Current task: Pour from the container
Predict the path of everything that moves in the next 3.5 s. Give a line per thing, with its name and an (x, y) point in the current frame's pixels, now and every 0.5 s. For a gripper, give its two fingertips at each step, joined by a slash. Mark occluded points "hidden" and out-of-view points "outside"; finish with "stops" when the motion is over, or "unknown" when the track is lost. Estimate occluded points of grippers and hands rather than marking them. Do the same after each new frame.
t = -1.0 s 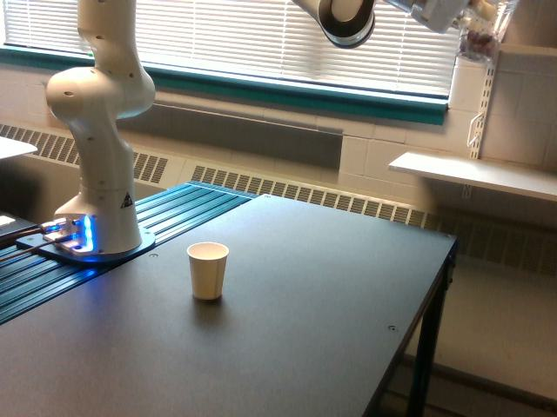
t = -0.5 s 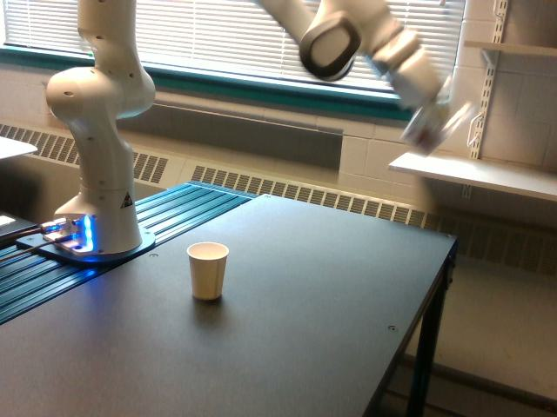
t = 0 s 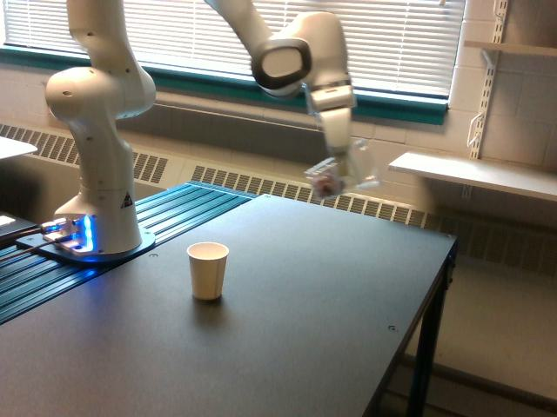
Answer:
clear plastic cup: (343, 171) (290, 159) (256, 163) (222, 166) (205, 173) (192, 182) (187, 187) (187, 189)
white paper cup: (208, 270) (208, 270) (208, 270) (208, 270) (208, 270) (208, 270) (215, 282) (225, 297)
red and white wrapped candies: (326, 184) (272, 170) (240, 170) (209, 169) (194, 175) (182, 181) (187, 218) (200, 263)
gripper: (348, 179)/(348, 179) (290, 166)/(291, 166) (252, 169)/(254, 169) (221, 168)/(223, 168) (189, 171)/(192, 170) (175, 178)/(179, 178) (179, 184)/(183, 184) (176, 186)/(180, 186)

